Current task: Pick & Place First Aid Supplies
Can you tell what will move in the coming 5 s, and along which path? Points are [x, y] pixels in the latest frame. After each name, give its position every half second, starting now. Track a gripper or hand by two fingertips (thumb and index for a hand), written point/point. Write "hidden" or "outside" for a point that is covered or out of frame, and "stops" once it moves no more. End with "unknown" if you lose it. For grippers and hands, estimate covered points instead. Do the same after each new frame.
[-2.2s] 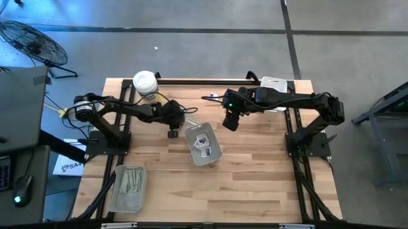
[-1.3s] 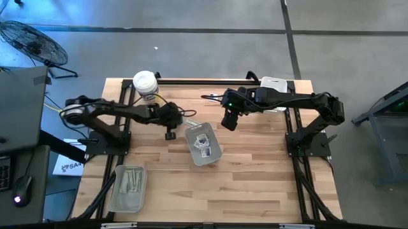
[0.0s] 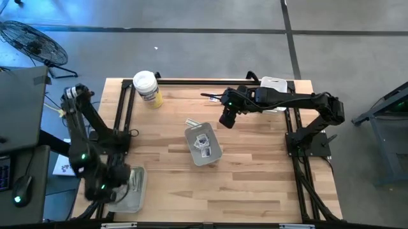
gray plastic bin: [203, 144] [203, 144] [203, 144] [203, 144] [203, 144] [204, 145] [210, 145] [214, 144] stops
robot's left gripper: [127, 183]/[127, 183] [131, 189]/[131, 189] [130, 181]/[130, 187] [146, 147]/[147, 155] [167, 136]/[168, 143] [182, 132]/[183, 138] [196, 129]/[197, 135] [185, 117]/[188, 121] [189, 121]/[193, 125] [182, 120]/[186, 125] [173, 120]/[177, 125]
robot's right gripper: [224, 111]/[228, 104] [220, 109]/[224, 103] [219, 112]/[224, 106] [216, 112]/[220, 106] [201, 122]/[204, 115] [201, 121]/[203, 114] [202, 119]/[204, 112] [206, 118]/[208, 111] stops

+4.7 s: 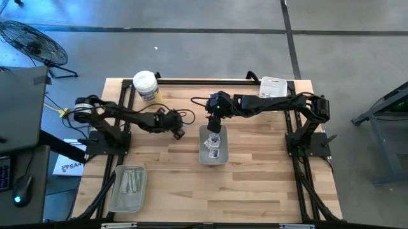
long white wrapped bandage: hidden hidden hidden hidden hidden hidden [155, 143] [145, 157] [136, 172] hidden hidden
robot's left gripper: [174, 121]/[178, 125] [179, 123]/[182, 129] [181, 125]/[184, 129] [179, 126]/[182, 128] [181, 129]/[181, 129] [172, 130]/[172, 130] [155, 153]/[155, 153] [133, 185]/[133, 185] [133, 190]/[133, 190] [132, 185]/[132, 187] [134, 170]/[133, 179]
robot's right gripper: [207, 117]/[209, 110] [208, 117]/[210, 109] [209, 118]/[211, 110] [210, 118]/[212, 111] [214, 120]/[216, 113] [215, 122]/[217, 115] [214, 119]/[217, 112] [209, 121]/[212, 114] [205, 122]/[209, 115] [205, 126]/[207, 118] [208, 114]/[211, 107]

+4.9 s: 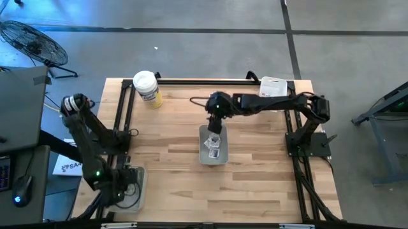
small square wipe packet: hidden [213, 97] [213, 97] [216, 100] [220, 103] [224, 106] [225, 105] [229, 107] [244, 114] stops
hand on the right: outside [241, 228]/[244, 223] [239, 223]/[238, 214] [241, 224]/[241, 215] [244, 226]/[246, 219] [247, 228]/[251, 223] [250, 228]/[253, 224] [252, 228]/[254, 225] outside outside outside
robot's left gripper: [131, 175]/[130, 183] [149, 137]/[151, 145] [150, 107]/[155, 114] [152, 98]/[158, 105] [155, 101]/[161, 107] [155, 101]/[161, 107] [153, 100]/[159, 106] [152, 99]/[159, 105] [152, 99]/[159, 105] [155, 103]/[161, 109] [156, 106]/[161, 112]
robot's right gripper: [207, 120]/[209, 112] [214, 101]/[216, 94] [216, 98]/[217, 92] [218, 99]/[218, 93] [219, 102]/[219, 96] [231, 111]/[231, 104] [226, 106]/[227, 99] [232, 112]/[233, 106] [237, 108]/[238, 102] [240, 109]/[241, 104] [241, 112]/[242, 108]

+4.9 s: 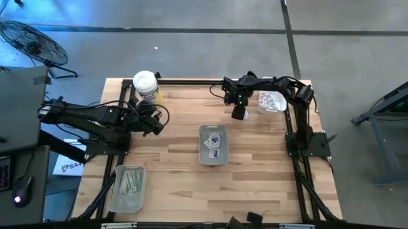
small square wipe packet: [244, 114] [244, 113] [244, 113] [244, 112] [241, 111] hidden hidden hidden hidden hidden [209, 142]
robot's left gripper: [156, 106]/[161, 112] [156, 106]/[161, 112] [159, 118]/[163, 124] [160, 123]/[163, 129] stops
robot's right gripper: [241, 112]/[242, 108] [241, 111]/[241, 109] [242, 109]/[242, 109] [243, 104]/[243, 104] [238, 105]/[238, 105] [227, 122]/[227, 122] [211, 132]/[211, 132] [206, 140]/[206, 140] [210, 137]/[210, 137] [210, 139]/[210, 137] [213, 135]/[213, 132]

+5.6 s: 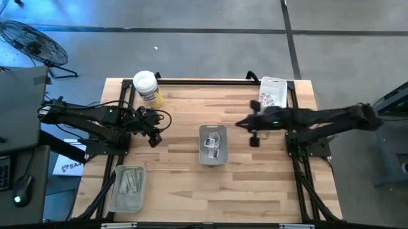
robot's left gripper: [160, 123]/[163, 130] [160, 123]/[163, 130] [160, 120]/[164, 126] [167, 120]/[171, 127] [171, 113]/[175, 120] [170, 123]/[171, 132] [158, 121]/[158, 129] [159, 125]/[159, 133] [161, 126]/[161, 134] stops
robot's right gripper: [233, 126]/[233, 125] [254, 126]/[254, 126] [259, 133]/[259, 133] [257, 137]/[257, 137] [256, 131]/[256, 131] stops

